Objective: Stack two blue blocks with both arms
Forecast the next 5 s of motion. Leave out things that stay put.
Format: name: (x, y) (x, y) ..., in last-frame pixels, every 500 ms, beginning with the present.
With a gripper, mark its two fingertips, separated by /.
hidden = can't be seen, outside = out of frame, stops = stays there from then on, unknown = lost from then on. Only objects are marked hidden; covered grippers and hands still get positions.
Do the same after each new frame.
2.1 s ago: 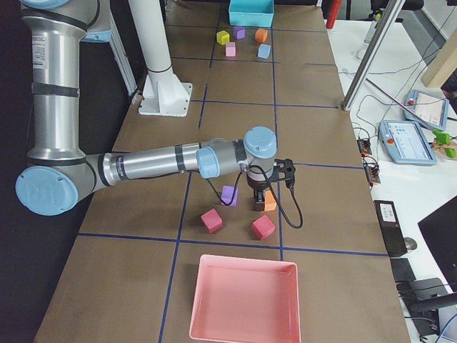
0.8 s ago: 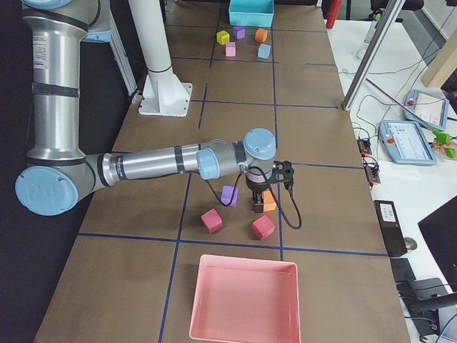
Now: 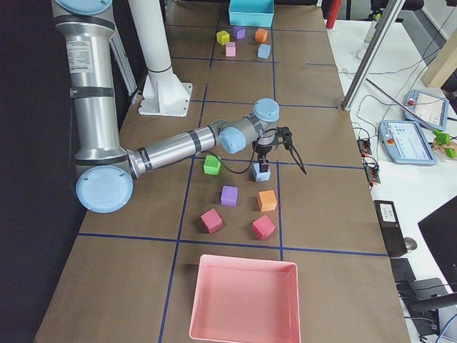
light blue block: (261, 171) (261, 171) (261, 171) (261, 167) (259, 142) (256, 118) (254, 96) (253, 99) stops
robot's right gripper: (258, 153)/(262, 172) (263, 153)/(269, 169) (262, 161)/(269, 175) (260, 168)/(266, 178) (265, 137)/(269, 145) (264, 92)/(264, 100) (255, 95)/(255, 101) (254, 98)/(254, 104) (253, 99)/(253, 105) (253, 92)/(253, 102) (254, 84)/(254, 97)

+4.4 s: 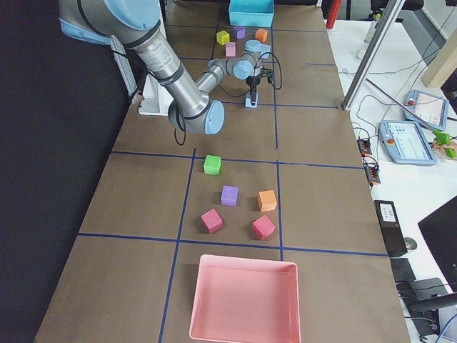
light blue block: (264, 51) (264, 51) (264, 51) (264, 51) (264, 51) (264, 51) (264, 51) (264, 51) (264, 52) (260, 65) (256, 78)
robot's left gripper: outside outside (261, 9)/(258, 13) (266, 36)/(261, 42) (267, 43)/(262, 50) (267, 44)/(263, 51) (267, 45)/(262, 53) (266, 47)/(262, 54) (266, 50)/(263, 55) (268, 53)/(266, 57) (257, 79)/(256, 84)
robot's right gripper: (253, 95)/(253, 105) (252, 86)/(253, 98) (264, 93)/(263, 108) (261, 127)/(262, 143) (257, 139)/(259, 155) (257, 139)/(259, 156) (257, 139)/(260, 155) (257, 139)/(259, 155) (257, 138)/(260, 155) (257, 140)/(260, 157) (258, 147)/(260, 164)

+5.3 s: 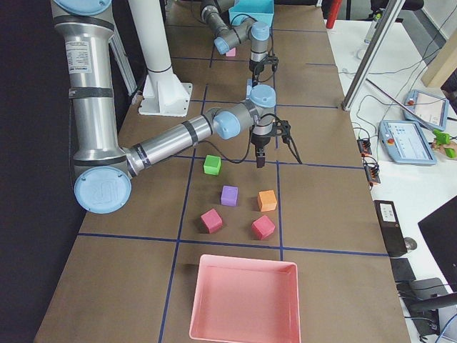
robot's left gripper: (254, 86)/(254, 92) (256, 87)/(255, 93) (256, 89)/(256, 95) (254, 90)/(254, 96) (253, 89)/(253, 97) (254, 85)/(254, 95) (260, 57)/(260, 66) (265, 29)/(263, 36) (267, 3)/(263, 10) outside outside
robot's right gripper: (258, 149)/(260, 167) (258, 150)/(259, 168) (257, 150)/(259, 168) (257, 150)/(259, 168) (258, 150)/(259, 168) (258, 150)/(259, 168) (258, 150)/(259, 168) (263, 153)/(265, 172) (270, 170)/(274, 192) (267, 182)/(271, 205) (265, 188)/(268, 211)

